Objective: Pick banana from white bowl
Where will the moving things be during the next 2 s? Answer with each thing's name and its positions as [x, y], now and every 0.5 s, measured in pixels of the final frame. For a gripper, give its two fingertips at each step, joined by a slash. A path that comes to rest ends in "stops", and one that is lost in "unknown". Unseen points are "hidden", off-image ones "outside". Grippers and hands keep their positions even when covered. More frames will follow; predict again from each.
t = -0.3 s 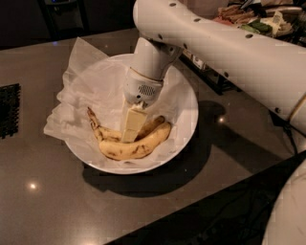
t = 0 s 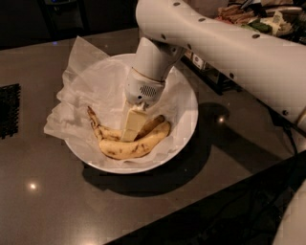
spotted banana with long stem: [126, 131] [126, 131] [126, 121] [128, 103] [135, 80]
robot gripper: [127, 142]/[126, 129] [127, 142]/[126, 129] [126, 132]/[125, 117] [127, 115]/[126, 96] [133, 97]/[132, 72]

